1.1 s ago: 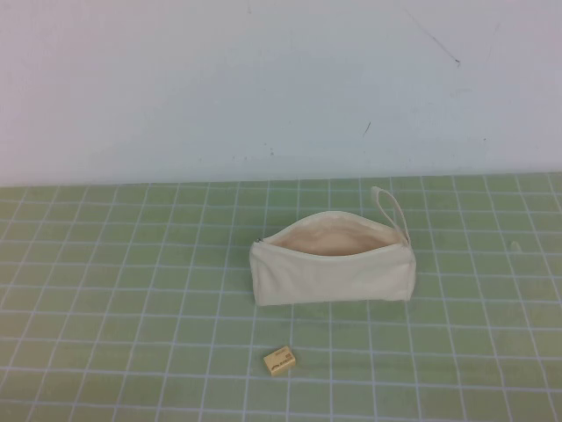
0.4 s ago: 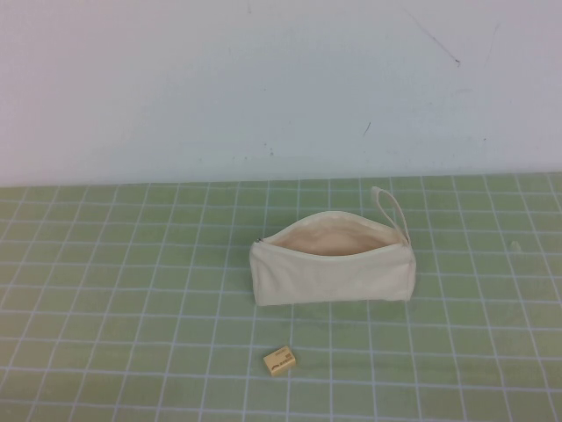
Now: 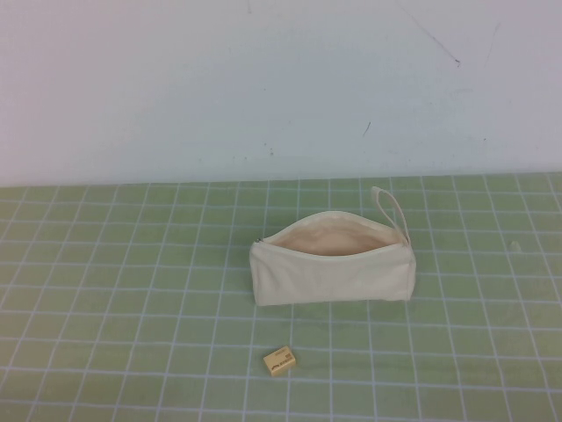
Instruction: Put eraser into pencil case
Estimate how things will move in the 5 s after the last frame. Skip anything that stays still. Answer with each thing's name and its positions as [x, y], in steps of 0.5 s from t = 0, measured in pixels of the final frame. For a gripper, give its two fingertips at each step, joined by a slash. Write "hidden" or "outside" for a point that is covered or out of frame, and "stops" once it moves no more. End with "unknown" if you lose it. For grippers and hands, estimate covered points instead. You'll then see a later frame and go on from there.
small tan eraser: [279, 360] [279, 360] [279, 360] [279, 360] [279, 360] [279, 360] [279, 360] [279, 360] [281, 348] [283, 335] [284, 325]
robot's right gripper: outside outside outside outside [504, 317]/[504, 317] [396, 335]/[396, 335] [304, 336]/[304, 336] [277, 359]/[304, 339] [249, 340]/[287, 320] [260, 349]/[288, 333] [267, 276]/[292, 262]

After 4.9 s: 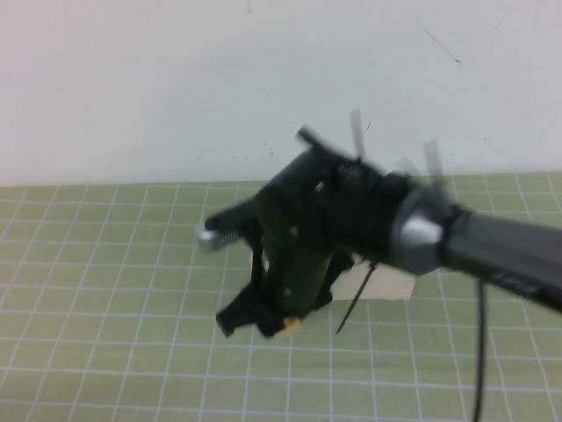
robot's right gripper: [263, 312]/[287, 298] [310, 198]/[336, 190] [305, 213]/[332, 206] [335, 163]/[343, 161] [393, 136]/[393, 136] outside outside outside outside outside outside

